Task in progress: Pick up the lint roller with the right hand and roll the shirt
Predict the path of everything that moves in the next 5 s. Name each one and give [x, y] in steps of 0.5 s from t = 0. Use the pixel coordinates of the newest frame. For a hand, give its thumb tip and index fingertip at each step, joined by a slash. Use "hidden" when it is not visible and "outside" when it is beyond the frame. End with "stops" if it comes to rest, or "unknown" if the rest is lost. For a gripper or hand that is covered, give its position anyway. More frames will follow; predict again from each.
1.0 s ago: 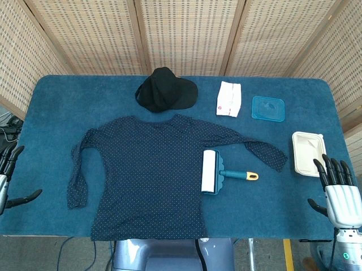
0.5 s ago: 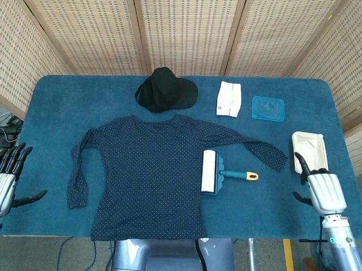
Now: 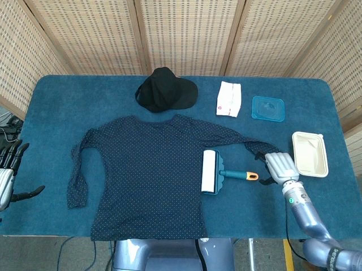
teal lint roller: [221, 173] [221, 173] [221, 173] [221, 172] [216, 166] [199, 153] [171, 159] [162, 169] [190, 153] [185, 155] [164, 167]
left hand: [44, 187]/[29, 144] [44, 186]/[29, 143] [44, 186]/[29, 143] [43, 185]/[27, 142] [43, 185]/[27, 142] [42, 183]/[26, 140] [41, 181]/[24, 138] [40, 180]/[24, 138] [42, 180]/[27, 138] stops
right hand: [260, 181]/[256, 158] [232, 180]/[228, 164] [232, 181]/[228, 167] [232, 181]/[228, 167] [227, 174]/[223, 161] [207, 152]/[200, 145] [182, 152]/[171, 148] [177, 155]/[165, 158] [205, 141]/[193, 144] [199, 142]/[187, 146] [177, 152]/[167, 158]

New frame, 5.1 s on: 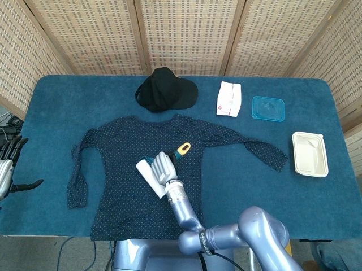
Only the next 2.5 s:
teal lint roller: [160, 170] [191, 153] [193, 153] [173, 164] [193, 157] [208, 153]
right hand: [172, 155]/[162, 160] [203, 141]/[192, 145] [206, 140]/[195, 145] [184, 151]/[175, 156] [207, 145]/[196, 148] [222, 143]/[210, 130]

